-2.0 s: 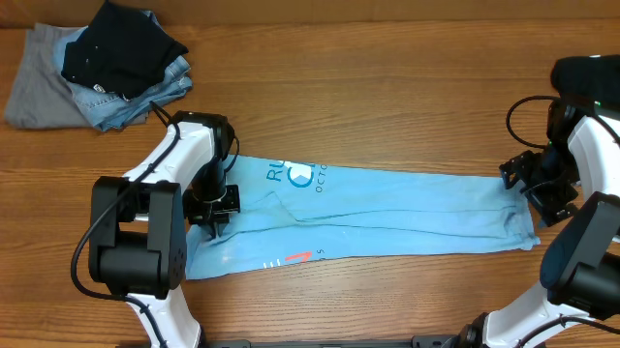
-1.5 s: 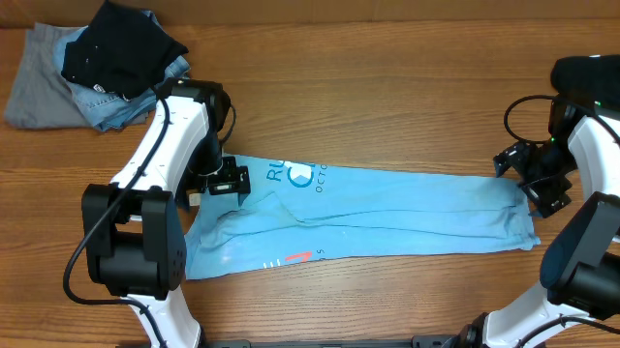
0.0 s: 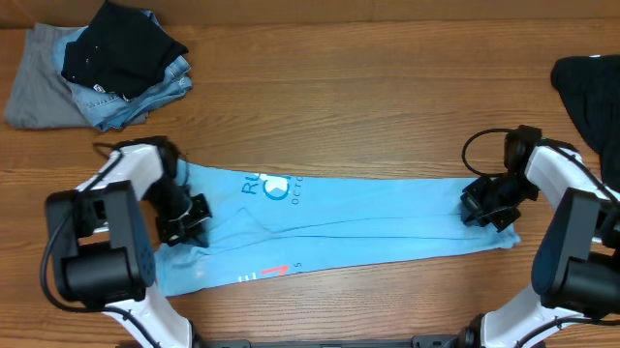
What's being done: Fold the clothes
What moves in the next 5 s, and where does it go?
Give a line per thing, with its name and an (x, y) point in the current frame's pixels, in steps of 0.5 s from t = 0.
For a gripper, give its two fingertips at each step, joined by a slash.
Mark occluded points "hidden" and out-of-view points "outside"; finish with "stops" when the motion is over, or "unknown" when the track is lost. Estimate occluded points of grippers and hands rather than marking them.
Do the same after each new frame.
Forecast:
light blue printed T-shirt: (324, 223) (308, 222) (302, 221) (302, 221) (301, 221) (305, 224) (296, 224) (286, 225) (281, 226) stops
robot's left gripper: (207, 246)/(207, 246) (177, 229)/(178, 228) (178, 190)/(198, 176) (207, 183)/(249, 164) stops
robot's right gripper: (463, 221)/(465, 222) (443, 216)/(443, 217) (486, 163)/(523, 195) (454, 193)/(487, 222) (455, 219)/(456, 220) (479, 221)/(479, 222) (443, 211)/(444, 212) (385, 224)/(385, 224) (345, 235)/(353, 236) (322, 230)/(341, 233) (349, 206)/(359, 208)

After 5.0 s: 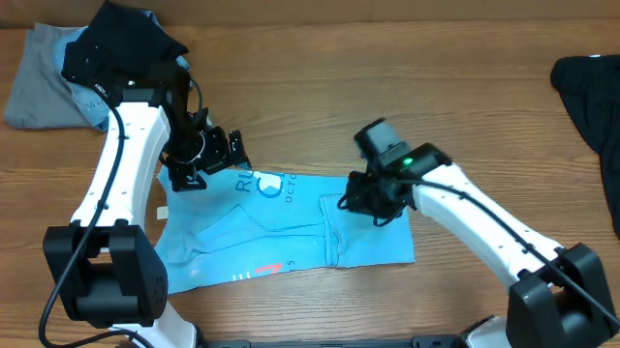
robot's left gripper: (207, 187)/(249, 167) (208, 193)/(250, 173) (208, 193)/(250, 173) (208, 193)/(250, 173) (208, 192)/(250, 174) (207, 193)/(250, 174) (207, 193)/(249, 174) (206, 193)/(249, 174) (206, 193)/(249, 175) (179, 195)/(225, 178) (124, 214)/(168, 187)
robot's right gripper: (349, 206)/(359, 208) (325, 210)/(336, 212) (324, 215)/(338, 217) (325, 208)/(325, 208) (319, 199)/(347, 197) (318, 211)/(339, 208) (331, 206)/(332, 206) (322, 191)/(324, 191) (304, 195)/(344, 195) (368, 158)/(416, 173) (427, 147)/(473, 171)

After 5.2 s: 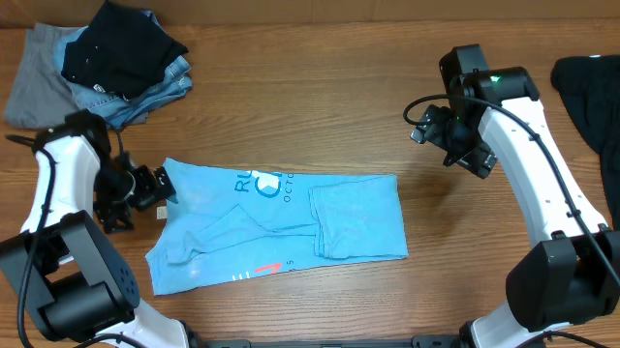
light blue printed T-shirt: (277, 224) (277, 224) (273, 225) (263, 228) (282, 225) (300, 223) (304, 225) stops
robot's left gripper: (136, 227)/(177, 201) (161, 239)/(197, 214) (204, 225)/(206, 224) (165, 214)/(166, 214) (217, 189)/(219, 189) (300, 200)/(306, 200) (312, 208)/(343, 211) (259, 186)/(307, 180) (176, 190)/(224, 173) (179, 225)/(224, 209) (191, 232)/(234, 213)
robot's right gripper: (425, 144)/(470, 168) (424, 155)/(468, 179) (422, 157)/(466, 181) (390, 180)/(433, 200) (344, 221)/(385, 233) (340, 221)/(381, 233) (368, 222)/(410, 238) (412, 175)/(455, 197) (342, 169)/(385, 178) (314, 183)/(355, 187) (297, 195)/(333, 196)

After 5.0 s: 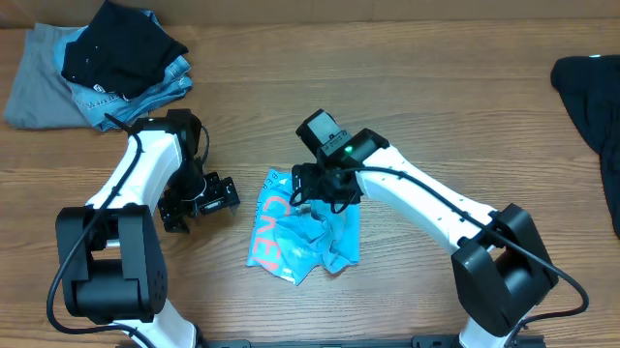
robot's right gripper: (297, 195)/(333, 196) (303, 199)/(338, 199) (332, 195)/(342, 194) (387, 192)/(398, 193) (358, 192)/(375, 195) (290, 225)/(339, 220) (277, 223)/(319, 221) (275, 242)/(316, 239) (328, 244)/(329, 244) (349, 248)/(360, 246) (365, 260)/(385, 257)

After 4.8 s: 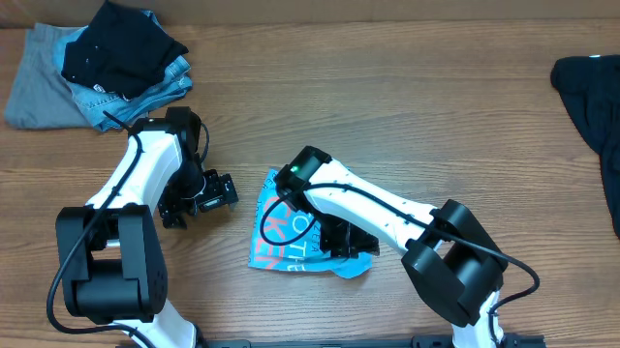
light blue printed T-shirt: (307, 224) (308, 225) (309, 226) (310, 226) (320, 232) (322, 233) (323, 234) (325, 235) (327, 233) (334, 231) (338, 231)
robot's right gripper: (360, 257)/(379, 254) (359, 254)/(404, 252) (321, 210)/(366, 209) (358, 231)/(362, 231) (400, 264)/(400, 264) (349, 209)/(399, 215) (339, 197)/(371, 200) (330, 194)/(360, 196) (360, 195)/(361, 195) (370, 191)/(403, 199) (385, 175)/(414, 184)

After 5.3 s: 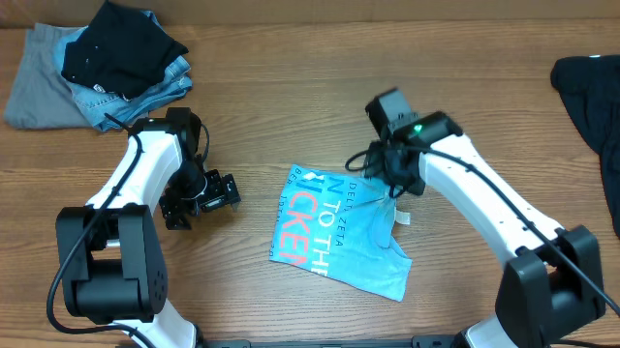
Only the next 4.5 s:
light blue printed T-shirt: (340, 231) (346, 234) (350, 237) (350, 237) (350, 237) (356, 238) (352, 232) (292, 155) (245, 105) (202, 72)
robot's left gripper: (192, 229)/(235, 210) (192, 229)/(235, 211) (210, 216)/(251, 201) (252, 202)/(288, 194) (275, 215)/(305, 206) (317, 225)/(332, 223) (315, 220)/(316, 220) (250, 131)/(251, 131) (194, 97)/(195, 97) (154, 29)/(155, 30)
robot's right gripper: (373, 175)/(404, 185) (385, 221)/(415, 230) (391, 191)/(439, 209) (368, 184)/(417, 197) (375, 185)/(425, 195) (377, 187)/(428, 198) (389, 201)/(442, 212) (397, 209)/(452, 221) stops

